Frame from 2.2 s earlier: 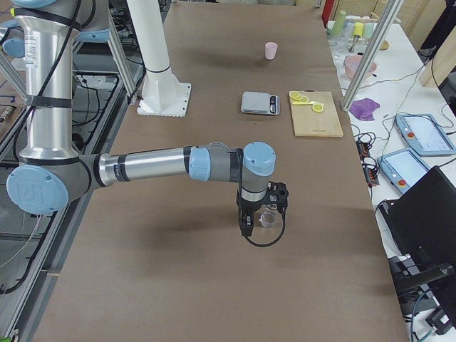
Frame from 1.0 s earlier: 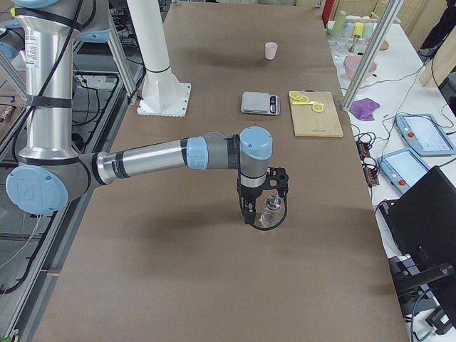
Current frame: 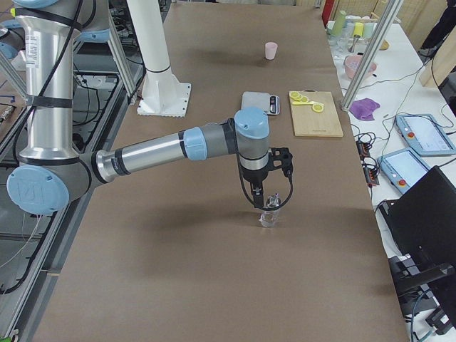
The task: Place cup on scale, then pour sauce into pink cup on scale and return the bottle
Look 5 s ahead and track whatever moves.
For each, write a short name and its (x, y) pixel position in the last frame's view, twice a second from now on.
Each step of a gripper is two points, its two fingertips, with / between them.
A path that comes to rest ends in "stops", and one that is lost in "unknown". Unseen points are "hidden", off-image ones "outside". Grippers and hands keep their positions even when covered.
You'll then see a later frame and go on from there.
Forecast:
pink plastic cup: (271, 51) (271, 51) (271, 51) (271, 51) (271, 51) (271, 51) (271, 51) (271, 51) (272, 52) (272, 52) (272, 60)
robot's left gripper: outside outside/(263, 0) (266, 11)/(259, 16) (264, 24)/(258, 30) (263, 41)/(257, 47) (269, 48)/(263, 54) (270, 51)/(264, 58) (271, 53)/(264, 59) (271, 55)/(266, 60) (271, 55)/(266, 60) (276, 58)/(270, 62)
robot's right gripper: (255, 183)/(258, 206) (255, 184)/(258, 207) (247, 187)/(247, 210) (233, 192)/(233, 215) stops

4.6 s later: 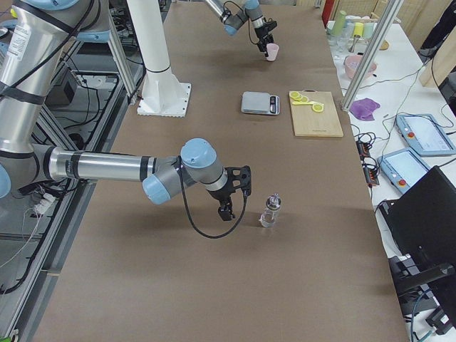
pink plastic cup: (272, 52) (271, 62) (271, 71) (267, 77) (262, 85) (259, 90) (258, 92) stops
robot's left gripper: (272, 55)/(267, 60) (276, 60)/(270, 64) (271, 74)/(264, 77) (266, 83)/(258, 87) (262, 89)/(254, 93) (261, 92)/(253, 96) (259, 94)/(252, 98) (259, 95)/(251, 100) (258, 95)/(250, 100) (259, 91)/(248, 97) (258, 82)/(246, 88)

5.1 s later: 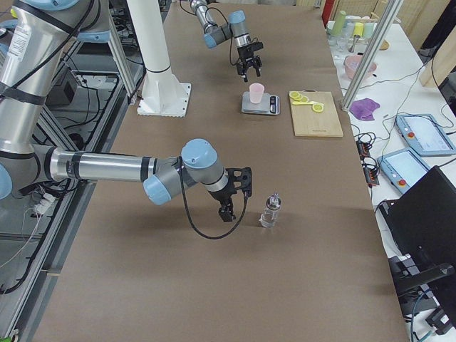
robot's left gripper: (258, 77)/(247, 82) (267, 54)/(258, 59) (277, 17)/(269, 23) outside outside/(255, 0) stops
robot's right gripper: (235, 194)/(234, 218) (235, 194)/(234, 217) (235, 192)/(235, 215) (236, 192)/(235, 215) (236, 192)/(235, 215) (236, 194)/(235, 217) (239, 195)/(238, 217) (242, 203)/(241, 224) (245, 209)/(245, 230) (251, 211)/(253, 232) (254, 208)/(256, 228)

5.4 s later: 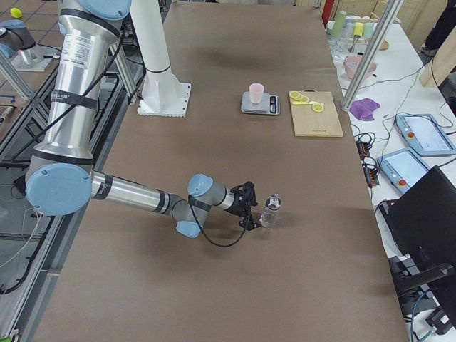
robot's right gripper: (257, 206)/(260, 226) (262, 210)/(266, 230) (263, 209)/(268, 229) (264, 208)/(268, 228) (265, 207)/(270, 226) (266, 206)/(271, 226) (267, 207)/(271, 227) (269, 211)/(272, 225) (270, 211)/(273, 224) (272, 205)/(275, 219) (272, 204)/(275, 218)

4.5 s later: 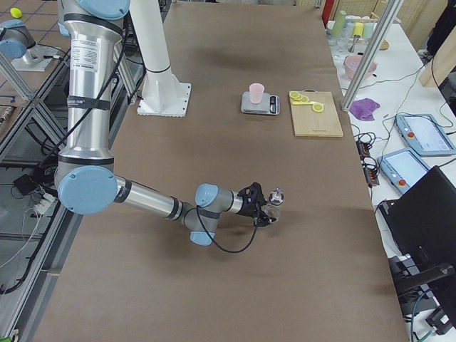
clear glass sauce bottle: (274, 206) (274, 205) (277, 196) (280, 181) (284, 166) (280, 149) (274, 130) (269, 116) (263, 110) (257, 104) (256, 102)
robot's right gripper: (272, 206)/(275, 220) (272, 204)/(275, 218) (274, 201)/(277, 215) (278, 187)/(282, 200) (281, 171)/(286, 184) (278, 145)/(283, 155) (270, 133)/(273, 140) (265, 124)/(269, 128) (259, 121)/(263, 121) (255, 117)/(259, 115) (253, 116)/(259, 112)

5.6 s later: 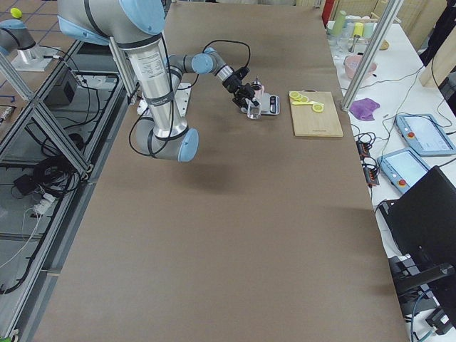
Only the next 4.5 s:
robot's right gripper: (252, 112)/(258, 107) (252, 112)/(258, 106) (253, 110)/(259, 104) (255, 110)/(261, 104) (254, 109)/(259, 101) (253, 107)/(258, 99) (252, 106)/(257, 96) (251, 105)/(255, 96) (249, 103)/(254, 93) (248, 103)/(252, 93)

